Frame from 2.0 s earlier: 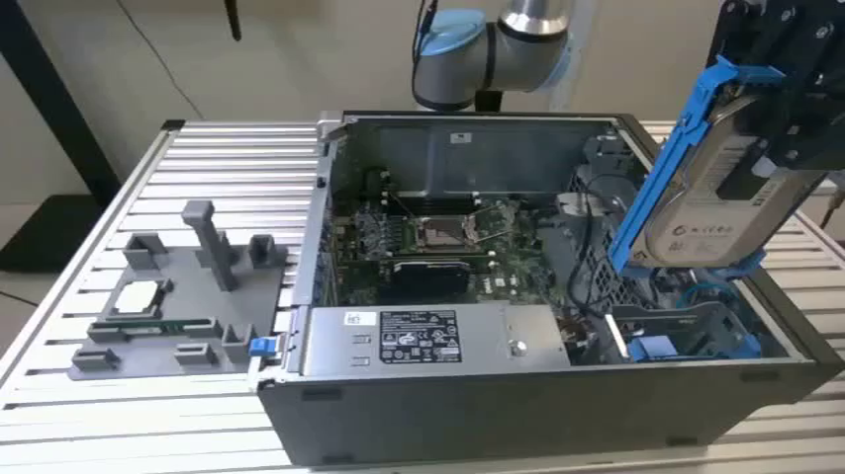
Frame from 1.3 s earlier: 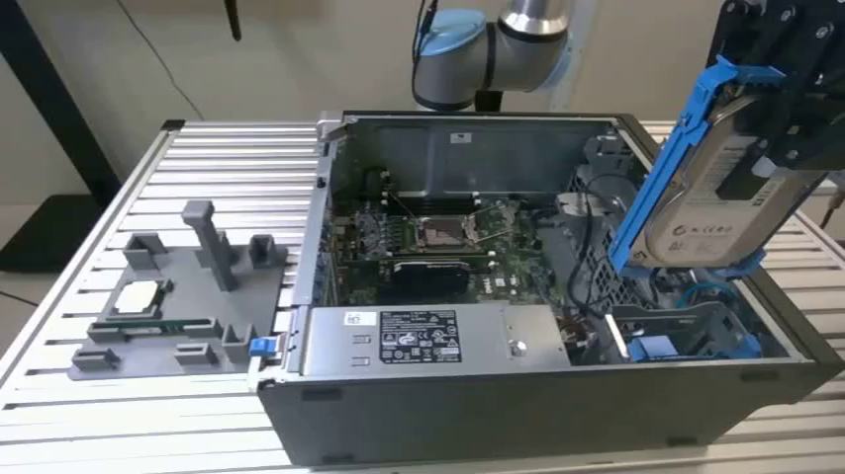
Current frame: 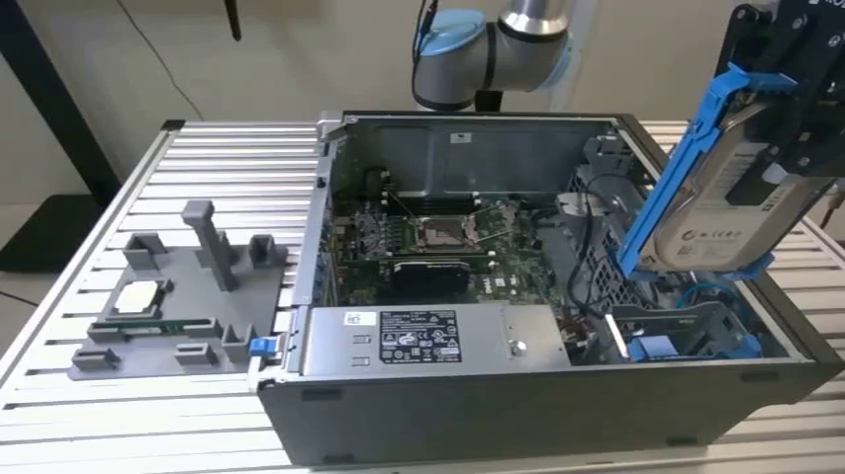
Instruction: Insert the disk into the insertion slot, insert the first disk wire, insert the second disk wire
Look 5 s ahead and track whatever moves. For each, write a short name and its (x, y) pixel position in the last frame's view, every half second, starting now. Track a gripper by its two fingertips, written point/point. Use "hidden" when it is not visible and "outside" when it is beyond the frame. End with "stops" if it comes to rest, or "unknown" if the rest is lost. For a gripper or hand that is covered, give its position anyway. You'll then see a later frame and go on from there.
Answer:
hard disk in blue caddy: (738, 184) (742, 192) (744, 200) (746, 209) (746, 217) (746, 224) (746, 231) stops
gripper: (724, 198)/(724, 198) (728, 205)/(728, 205) (729, 212)/(729, 212) (730, 220)/(730, 220) (732, 228)/(732, 228) (732, 235)/(732, 235) (731, 240)/(731, 240) stops

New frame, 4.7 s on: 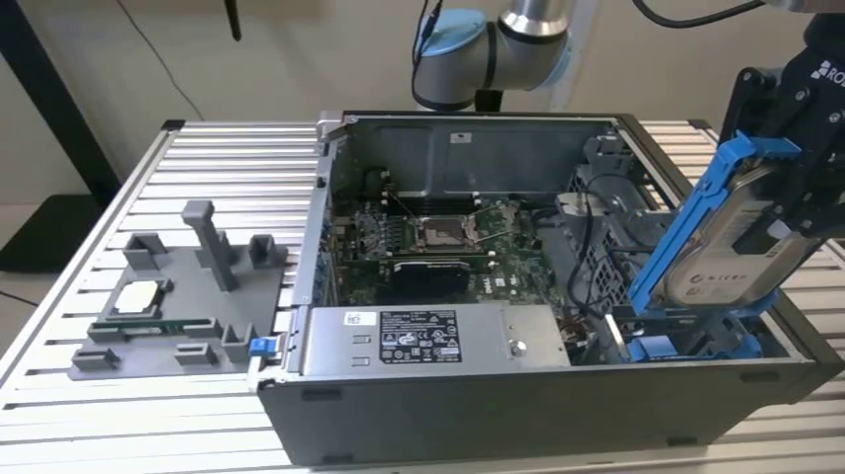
hard disk in blue caddy: (746, 234) (743, 238) (739, 243) (732, 249) (724, 255) (721, 259) (718, 263) (715, 266) (710, 271) (704, 277) (695, 291)
gripper: (731, 242)/(731, 242) (729, 244)/(729, 244) (726, 249)/(726, 249) (718, 253)/(718, 253) (710, 258)/(710, 258) (706, 262)/(706, 262) (709, 264)/(709, 264) (707, 268)/(707, 268) (701, 271)/(701, 271) (694, 276)/(694, 276) (689, 281)/(689, 281)

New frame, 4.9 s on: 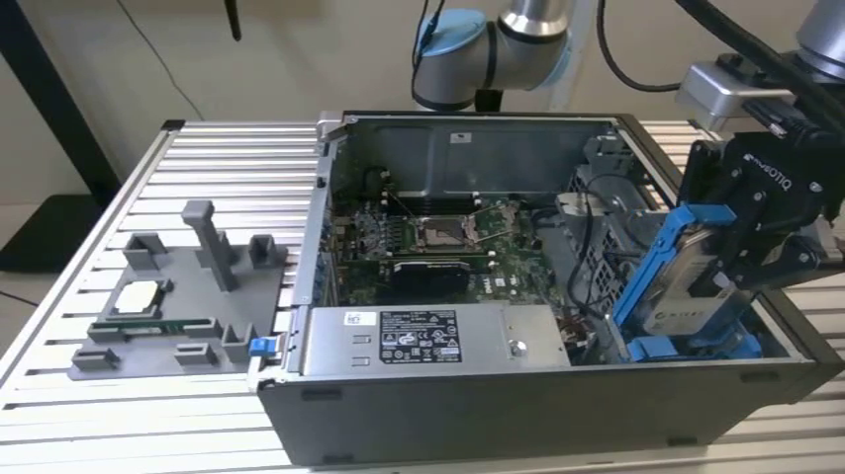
hard disk in blue caddy: (700, 283) (676, 324) (657, 357) stops
gripper: (690, 281)/(690, 281) (674, 240)/(723, 311) (680, 224)/(737, 301) (681, 217)/(739, 293) (675, 220)/(736, 295) (668, 221)/(735, 296) (662, 220)/(731, 295) (658, 223)/(728, 296) (656, 221)/(724, 295) (653, 217)/(719, 291) (651, 213)/(714, 288)

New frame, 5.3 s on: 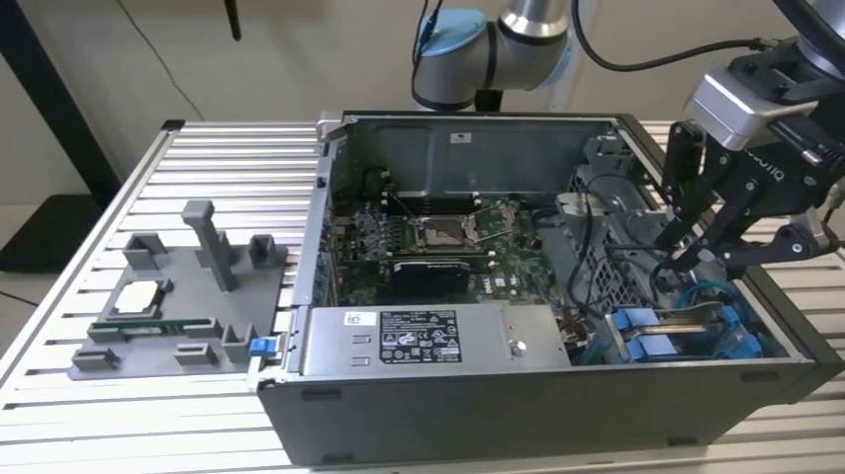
gripper: (651, 212)/(713, 287) (671, 255)/(671, 255) (671, 254)/(671, 254) (671, 255)/(671, 255) (672, 257)/(672, 257) (674, 261)/(674, 261) (675, 264)/(675, 264) (674, 266)/(674, 266) (675, 269)/(675, 269) stops

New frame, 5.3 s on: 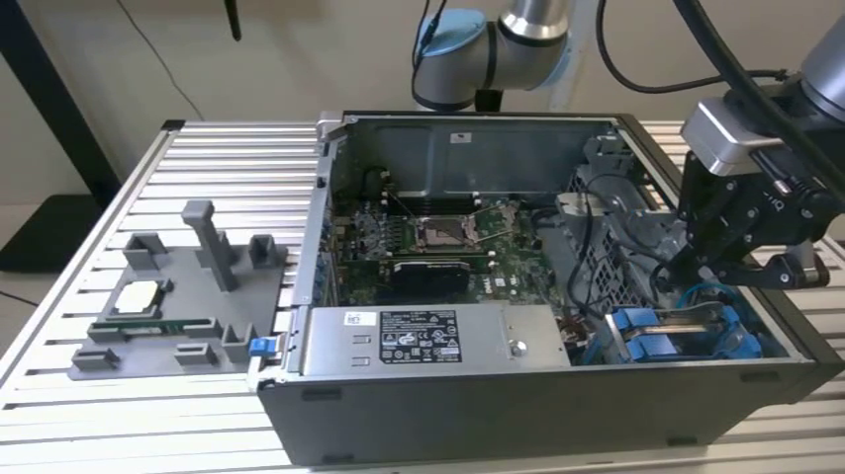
black disk cable: (639, 253) (641, 252) (643, 252) (645, 252) (648, 252) (651, 250) (654, 248) (657, 246) stops
gripper: (679, 275)/(679, 275) (682, 277)/(682, 277) (684, 279)/(684, 279) (686, 281)/(686, 281) (689, 283)/(689, 283) (692, 285)/(692, 285) (698, 287)/(698, 287) (705, 287)/(705, 287) (705, 285)/(705, 285) (707, 289)/(707, 289) (704, 295)/(704, 295)

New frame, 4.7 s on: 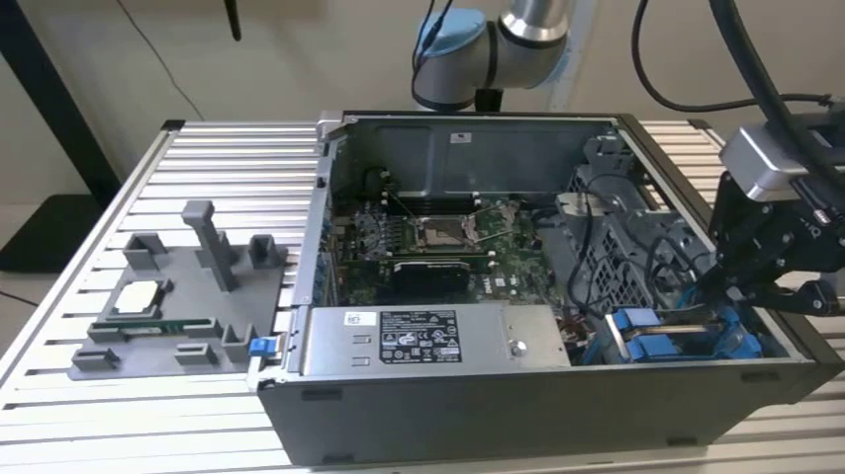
gripper: (706, 291)/(706, 291) (702, 297)/(702, 297) (700, 299)/(700, 299) (699, 300)/(699, 300) (700, 301)/(700, 301) (701, 302)/(701, 302) (700, 303)/(700, 303) (699, 302)/(699, 302) (698, 303)/(698, 303) (695, 307)/(695, 307) (685, 263)/(724, 343)

